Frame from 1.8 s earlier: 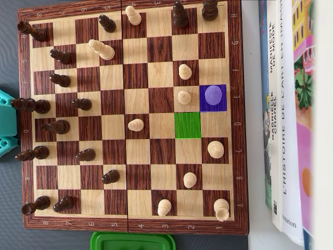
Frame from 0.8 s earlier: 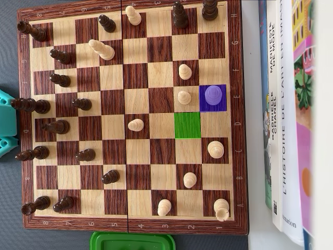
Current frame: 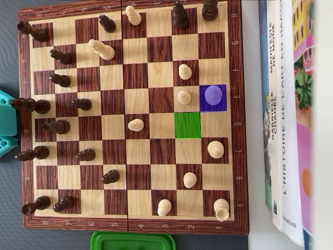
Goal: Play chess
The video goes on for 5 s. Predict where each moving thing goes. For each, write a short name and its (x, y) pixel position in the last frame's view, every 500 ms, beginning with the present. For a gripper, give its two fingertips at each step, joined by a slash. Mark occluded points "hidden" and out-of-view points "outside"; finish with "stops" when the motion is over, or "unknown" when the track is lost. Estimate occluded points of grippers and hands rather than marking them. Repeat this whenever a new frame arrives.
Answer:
gripper: outside outside outside (93, 59)/(93, 103) (149, 78)/(151, 110) (175, 86)/(178, 113) (204, 83)/(205, 107) (216, 78)/(216, 100) (216, 76)/(216, 97) (219, 79)/(219, 99) (218, 81)/(218, 101)

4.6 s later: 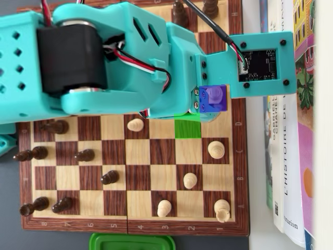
gripper: (218, 79)/(218, 99) (218, 81)/(218, 101) (218, 81)/(218, 101) (218, 86)/(218, 101) (218, 86)/(218, 96) (218, 86)/(218, 95) (217, 84)/(217, 93) (204, 94)/(204, 103) (182, 110)/(181, 119) (183, 115)/(183, 124) (182, 116)/(182, 125)

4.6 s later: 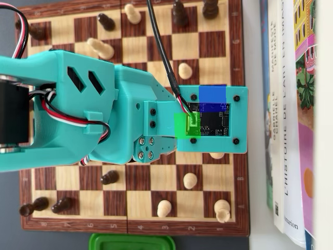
gripper: (183, 115)/(183, 124) (182, 116)/(182, 125) (187, 116)/(187, 125) (187, 116)/(186, 125) (188, 116)/(188, 125) (188, 116)/(187, 130) (187, 115)/(186, 134) (159, 112)/(159, 134) (108, 118)/(107, 141) (93, 115)/(93, 135) (111, 113)/(111, 132)

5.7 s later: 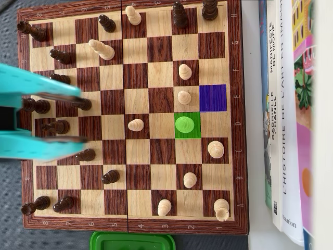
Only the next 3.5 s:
gripper: (93, 103)/(93, 129) outside outside outside outside stops

